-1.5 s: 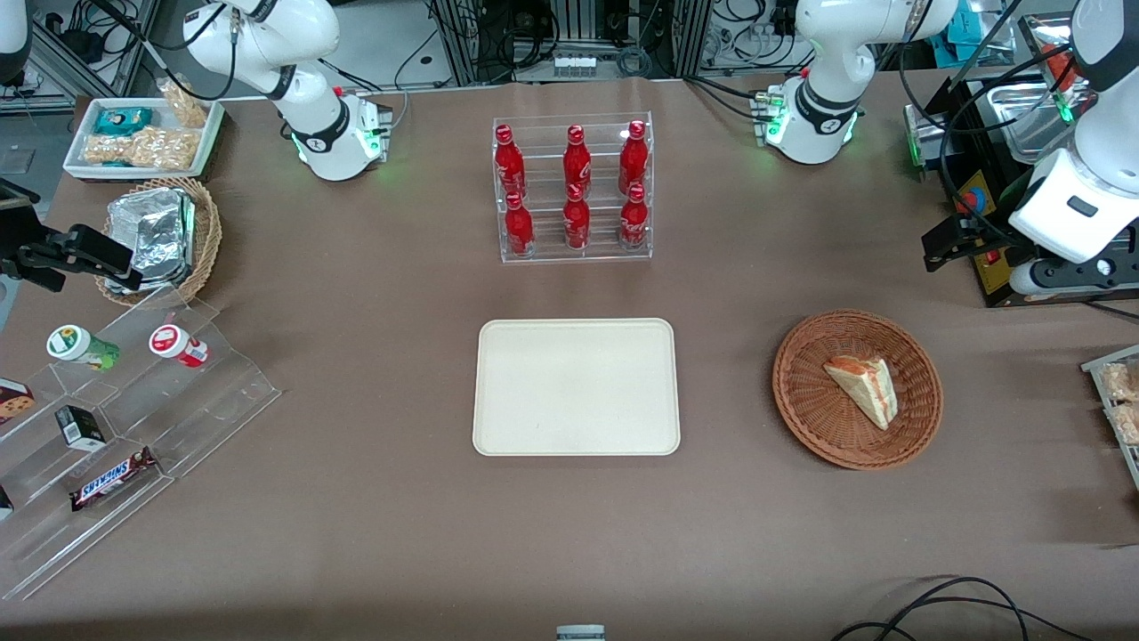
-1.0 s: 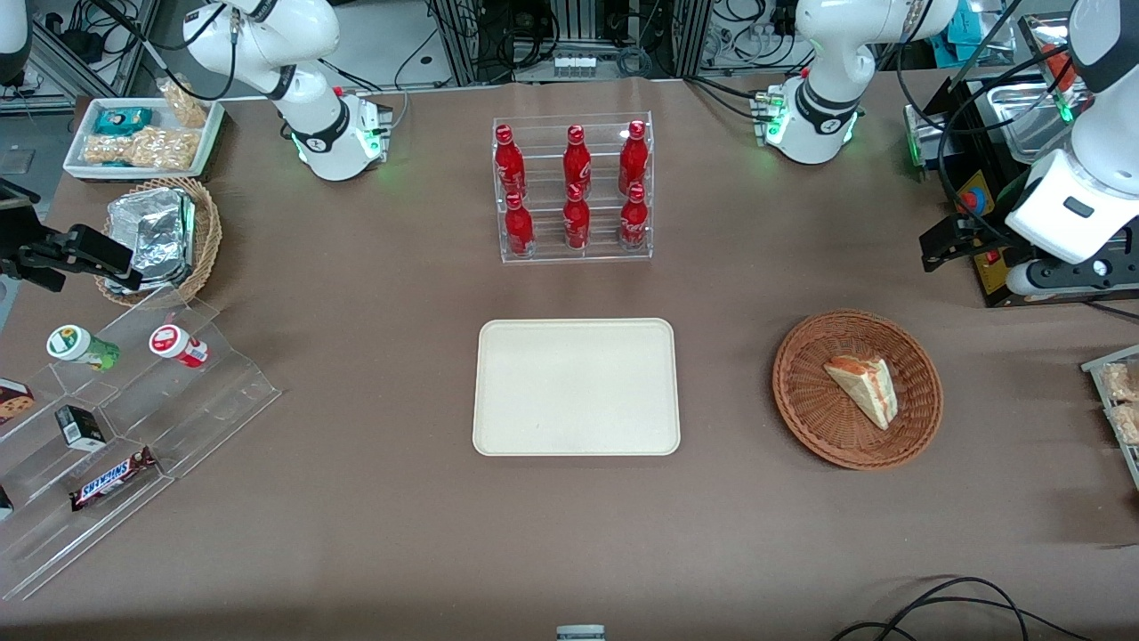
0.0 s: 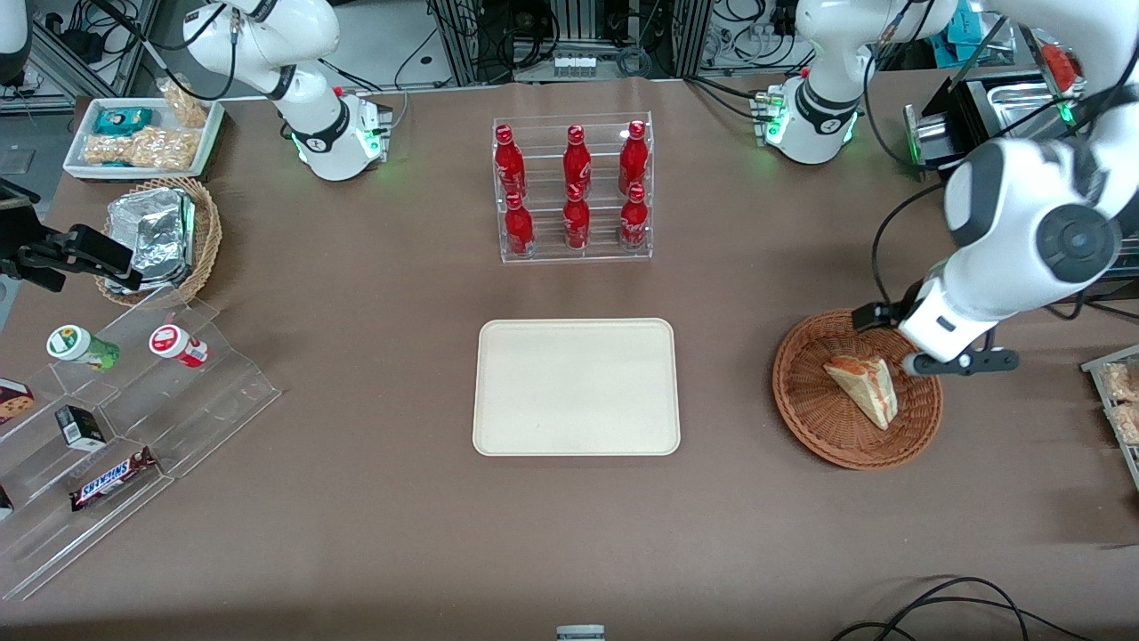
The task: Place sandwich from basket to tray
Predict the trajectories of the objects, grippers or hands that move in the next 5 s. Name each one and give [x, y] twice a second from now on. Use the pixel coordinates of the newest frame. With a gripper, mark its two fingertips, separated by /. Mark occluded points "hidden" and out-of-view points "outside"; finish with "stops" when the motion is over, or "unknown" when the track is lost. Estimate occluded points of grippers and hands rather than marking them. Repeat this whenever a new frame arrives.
triangular sandwich: [863, 388] [863, 388] [863, 388] [869, 378] [797, 373] [675, 385] [596, 390] [580, 388] stops
gripper: [861, 328]/[919, 324] [856, 368]/[900, 346] [862, 388]/[892, 355] [867, 375]/[874, 365] [815, 359]/[822, 354] [648, 359]/[656, 357] [587, 370]/[595, 369] [579, 370]/[590, 369] [570, 363]/[617, 357] [703, 355]/[758, 332] [819, 351]/[875, 325]

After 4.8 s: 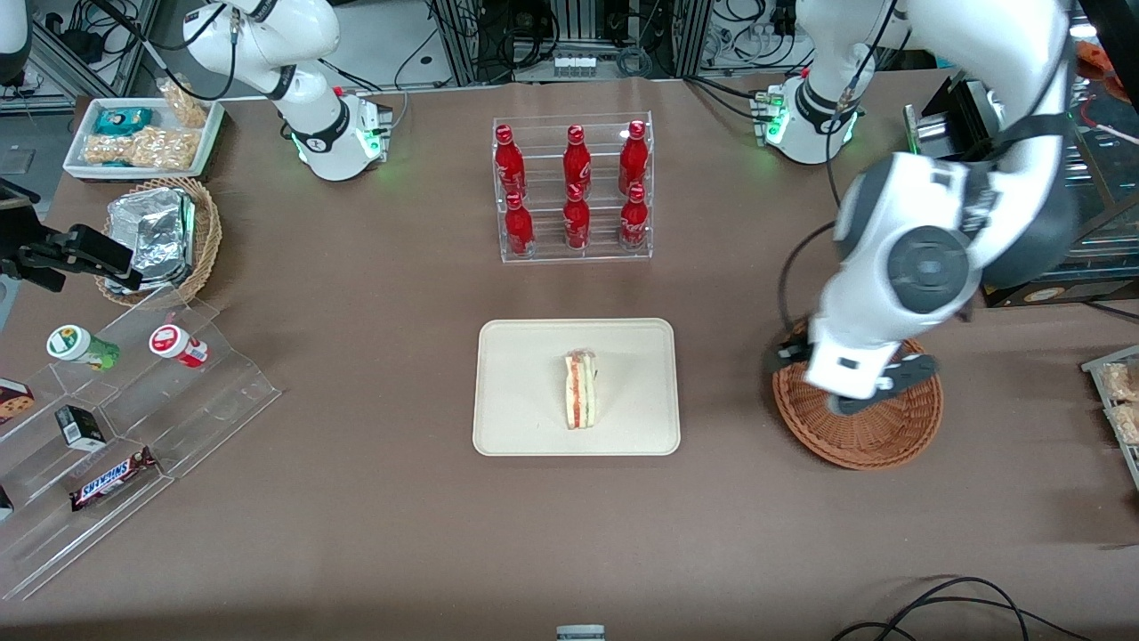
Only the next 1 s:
gripper: [778, 361]/[833, 334] [881, 310]/[940, 288] [926, 263]/[993, 253]

